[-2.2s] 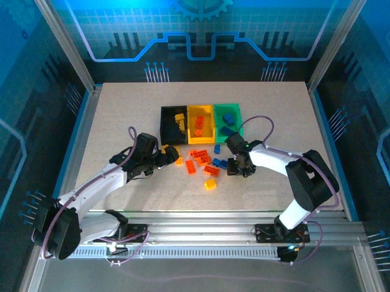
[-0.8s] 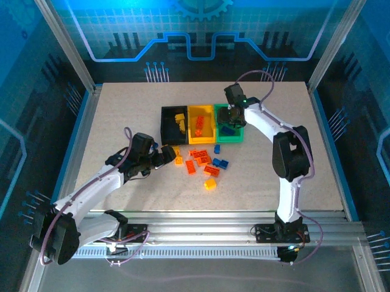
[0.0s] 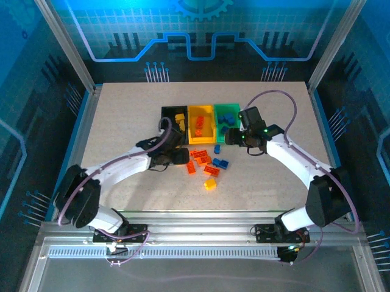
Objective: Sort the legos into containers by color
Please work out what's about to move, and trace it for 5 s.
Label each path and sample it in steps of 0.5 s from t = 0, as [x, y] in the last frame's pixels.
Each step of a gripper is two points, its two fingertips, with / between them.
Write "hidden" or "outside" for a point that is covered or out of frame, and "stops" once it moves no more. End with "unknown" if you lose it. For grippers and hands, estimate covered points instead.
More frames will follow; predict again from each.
long orange brick: [190, 167] [192, 169] [195, 171] [197, 172] [197, 172] [197, 172] [197, 172] [197, 172] [197, 172] [196, 172] hidden
robot's left gripper: [168, 158]/[184, 157] [170, 157]/[185, 158] [174, 159]/[183, 160] [173, 167]/[179, 167] [174, 125]/[180, 123] [172, 124]/[185, 120] [168, 125]/[187, 119] [145, 153]/[165, 146] [144, 153]/[165, 147] [144, 153]/[164, 147] [143, 157]/[164, 150]
robot's right gripper: [229, 137]/[243, 138] [234, 137]/[247, 139] [236, 136]/[249, 138] [236, 135]/[249, 137] [235, 136]/[248, 138] [235, 140]/[249, 142] [215, 153]/[228, 151] [191, 173]/[202, 168] [191, 174]/[201, 168] [190, 175]/[195, 172] [195, 127]/[201, 125]

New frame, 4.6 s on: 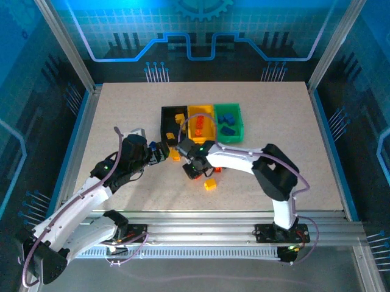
long orange brick: [196, 172] hidden [197, 123] [197, 122] [197, 122] hidden hidden [196, 122] stops
long orange brick: [217, 167] [218, 167] [218, 167] [218, 167] hidden hidden hidden hidden [202, 116] stops
robot's left gripper: [144, 154]/[164, 147] [144, 158]/[164, 151] [144, 160]/[164, 152] [146, 161]/[165, 153] [147, 162]/[166, 154] [146, 163]/[166, 155] [146, 163]/[165, 155] [144, 163]/[163, 154] [142, 158]/[152, 145] [148, 150]/[155, 137] [149, 151]/[152, 145]
robot's right gripper: [192, 173]/[197, 169] [196, 121]/[201, 120] [197, 124]/[211, 121] [211, 166]/[225, 160] [212, 170]/[221, 165] [212, 162]/[218, 159] [195, 125]/[201, 123] [194, 115]/[207, 113] [203, 120]/[216, 119] [214, 124]/[226, 124] [218, 124]/[230, 124]

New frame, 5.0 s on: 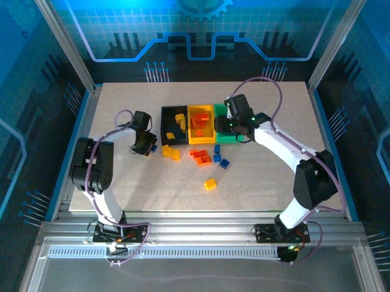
small blue brick: [152, 148] [151, 151] [217, 143] [238, 212] [245, 217] [245, 217] [245, 217] [244, 217] hidden hidden hidden
robot's left gripper: [149, 151]/[152, 145] [146, 152]/[151, 146] [209, 124]/[217, 121] [218, 121]/[229, 116] [195, 134]/[213, 126] [175, 150]/[192, 143] [170, 153]/[187, 145] [168, 153]/[185, 145] [166, 155]/[183, 147] [163, 159]/[180, 151] [162, 160]/[179, 151]
robot's right gripper: [218, 124]/[230, 124] [225, 127]/[237, 127] [237, 139]/[249, 140] [240, 143]/[252, 144] [231, 173]/[244, 172] [237, 212]/[252, 208] [238, 219]/[252, 215] [240, 216]/[247, 214] [227, 156]/[234, 156] [220, 118]/[233, 117] [223, 142]/[239, 142]

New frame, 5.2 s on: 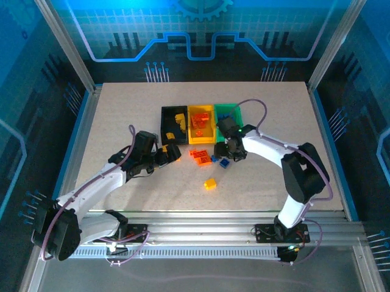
small blue brick: [215, 158] hidden hidden hidden hidden [230, 151] [230, 151] hidden hidden hidden hidden
small blue brick: [224, 164] [224, 164] hidden hidden hidden hidden [229, 127] hidden hidden hidden [227, 123]
robot's right gripper: [219, 155]/[235, 155] [216, 158]/[228, 158] [218, 163]/[234, 163] [218, 164]/[230, 164] [223, 162]/[231, 161] [226, 131]/[233, 131] [221, 119]/[235, 120] [227, 146]/[242, 147] [225, 152]/[238, 152] [227, 149]/[240, 150] [232, 151]/[239, 151]

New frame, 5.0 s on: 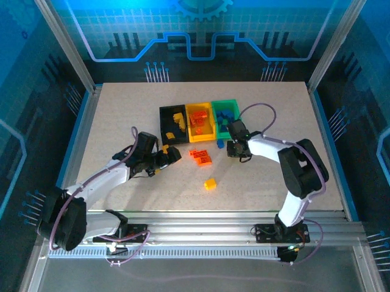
black bin: [174, 125] [174, 125] [174, 125] [173, 124] [173, 126] [173, 136] stops
yellow bin: [200, 122] [200, 122] [200, 122] [200, 122] [200, 125] [201, 134] stops
green bin: [227, 119] [227, 119] [227, 119] [227, 120] [227, 123] [229, 133] stops
small blue brick: [219, 115] hidden hidden hidden hidden hidden hidden [221, 129] [221, 129] hidden hidden
small blue brick: [220, 120] hidden hidden hidden hidden hidden hidden [222, 134] [222, 134] hidden hidden
small blue brick: [220, 144] [220, 144] [220, 144] [220, 144] [221, 147] [222, 158] [222, 158] [222, 158] hidden [222, 158] [222, 158]
small blue brick: [227, 123] hidden [228, 124] hidden hidden hidden hidden [229, 137] hidden hidden hidden
small yellow brick: [170, 136] [170, 136] [170, 136] [170, 135] [169, 136] [169, 147] stops
small yellow brick: [210, 184] [210, 184] [210, 184] [210, 184] [210, 184] [210, 184] [210, 184] hidden hidden hidden [170, 138]
small yellow brick: [168, 152] [168, 152] [168, 152] [168, 152] [168, 152] [168, 162] stops
long orange brick: [194, 120] [194, 120] [194, 120] [194, 120] [194, 122] [194, 131] [194, 131] [194, 131] hidden hidden [194, 131]
long orange brick: [200, 114] [200, 114] [200, 114] [201, 114] [201, 117] [202, 127] [202, 127] [202, 127] [202, 127] hidden hidden
robot's left gripper: [162, 167]/[178, 157] [163, 168]/[179, 158] [162, 167]/[178, 158] [161, 167]/[178, 158] [160, 166]/[177, 157] [159, 167]/[176, 158] [156, 167]/[173, 159] [152, 167]/[169, 157] [147, 166]/[164, 156] [144, 166]/[160, 156] [152, 165]/[164, 157]
robot's right gripper: [232, 151]/[239, 151] [222, 121]/[228, 121] [216, 116]/[228, 117] [211, 120]/[219, 120] [212, 127]/[216, 127] [213, 139]/[218, 139] [202, 144]/[219, 141] [202, 190]/[218, 181] [205, 184]/[212, 180] [173, 134]/[180, 132] [168, 131]/[182, 127]

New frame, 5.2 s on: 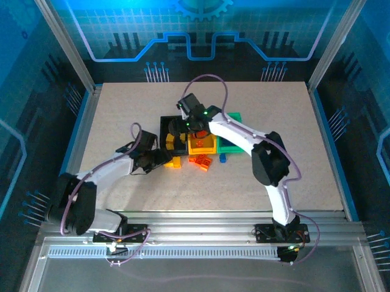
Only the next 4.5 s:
long orange brick: [200, 159] [200, 159] [200, 159] [200, 159] hidden hidden [216, 174] stops
long orange brick: [206, 164] [206, 164] [206, 164] [206, 164] [206, 164] [213, 169] [222, 173] [226, 174] [230, 174] [234, 173]
robot's left gripper: [156, 164]/[168, 158] [161, 160]/[168, 158] [164, 143]/[169, 140] [169, 128]/[186, 120] [167, 139]/[185, 131] [162, 150]/[180, 143] [161, 155]/[178, 148] stops
robot's right gripper: [174, 130]/[188, 127] [182, 126]/[197, 124] [195, 132]/[210, 131] [204, 154]/[220, 152] [200, 167]/[217, 166] [201, 163]/[215, 163] [218, 177]/[236, 177] [223, 172]/[236, 172] [234, 172]/[250, 172] [231, 176]/[241, 175]

